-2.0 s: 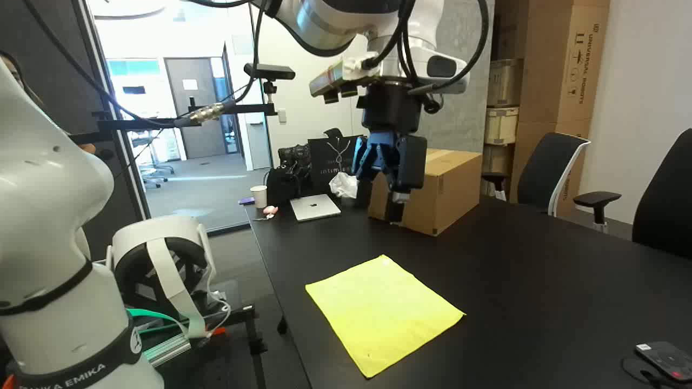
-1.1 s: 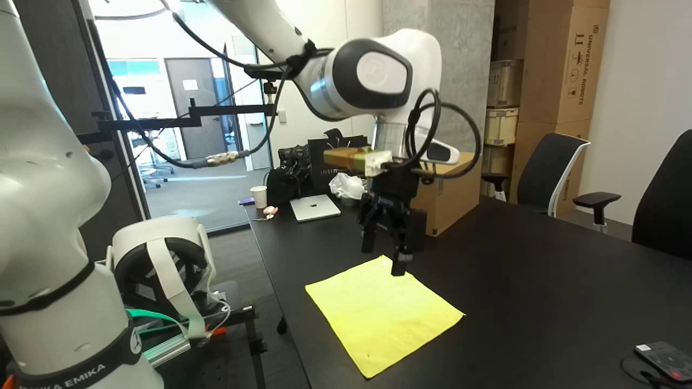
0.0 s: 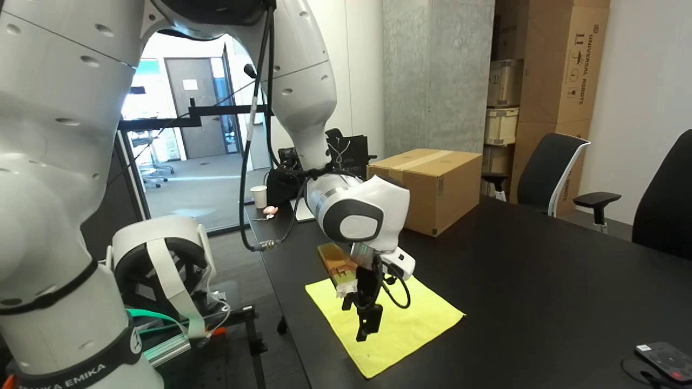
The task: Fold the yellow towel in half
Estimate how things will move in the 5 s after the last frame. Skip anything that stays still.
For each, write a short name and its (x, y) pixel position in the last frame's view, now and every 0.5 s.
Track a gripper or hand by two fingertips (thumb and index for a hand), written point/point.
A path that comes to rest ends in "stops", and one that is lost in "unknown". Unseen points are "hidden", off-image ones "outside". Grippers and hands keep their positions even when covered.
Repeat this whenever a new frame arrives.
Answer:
gripper: (361, 339)/(346, 311) (359, 349)/(345, 320) (363, 365)/(348, 335) (372, 374)/(356, 343) (380, 370)/(362, 338) (373, 360)/(355, 330) (376, 368)/(356, 339) (383, 375)/(361, 347) (393, 381)/(368, 352) (388, 380)/(364, 352) (390, 387)/(366, 356)

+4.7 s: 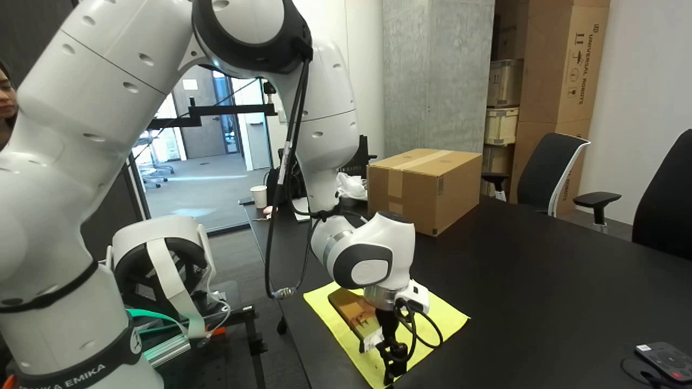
yellow towel: (386, 322) (386, 320) (386, 318) (387, 315) (389, 310) (391, 305) stops
human hand on the left: outside outside outside outside outside (101, 211)/(93, 219) (102, 208)/(94, 218) (103, 208)/(94, 217) (104, 212)/(96, 221) (108, 218)/(102, 227) (110, 220)/(104, 229)
human hand on the right: outside outside outside outside outside (122, 173)/(123, 182) (134, 166)/(138, 173) outside outside outside outside
gripper: (388, 382)/(364, 352) (389, 387)/(366, 356) (383, 375)/(370, 358) (377, 360)/(374, 357) (393, 347)/(390, 344) (412, 321)/(409, 318) (424, 292)/(420, 289) (453, 281)/(437, 268) (425, 297)/(406, 279) (374, 306)/(357, 289) (359, 319)/(343, 301)

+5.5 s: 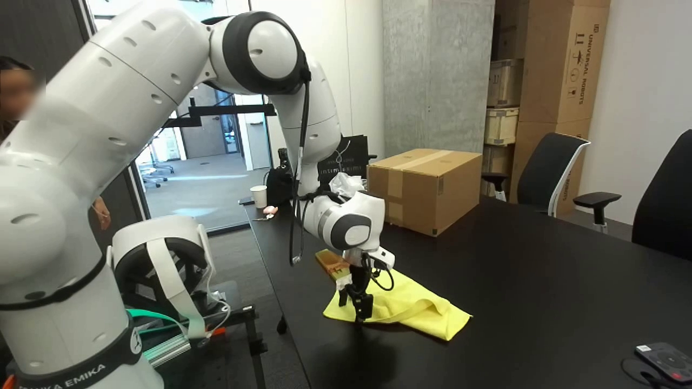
yellow towel: (393, 300) (393, 300) (395, 300) (397, 300) (401, 299) (405, 297) stops
human hand on the left: (109, 220)/(104, 229) (110, 220)/(105, 229) (112, 220)/(107, 228) (113, 219)/(108, 228) (116, 217)/(109, 227) (120, 214)/(113, 224) (122, 212)/(115, 221) (122, 211)/(115, 220) (120, 214)/(113, 224) (118, 223)/(112, 232) (119, 226)/(114, 236)
human hand on the right: outside outside outside outside (130, 146)/(134, 151) (142, 150)/(149, 154) (155, 150)/(164, 152) outside outside outside outside
gripper: (358, 326)/(343, 307) (358, 326)/(343, 307) (353, 318)/(346, 310) (344, 304)/(343, 302) (348, 290)/(347, 289) (364, 267)/(362, 266) (375, 261)/(373, 260) (386, 250)/(378, 246) (400, 229)/(383, 224) (396, 253)/(378, 248) (375, 235)/(358, 231)

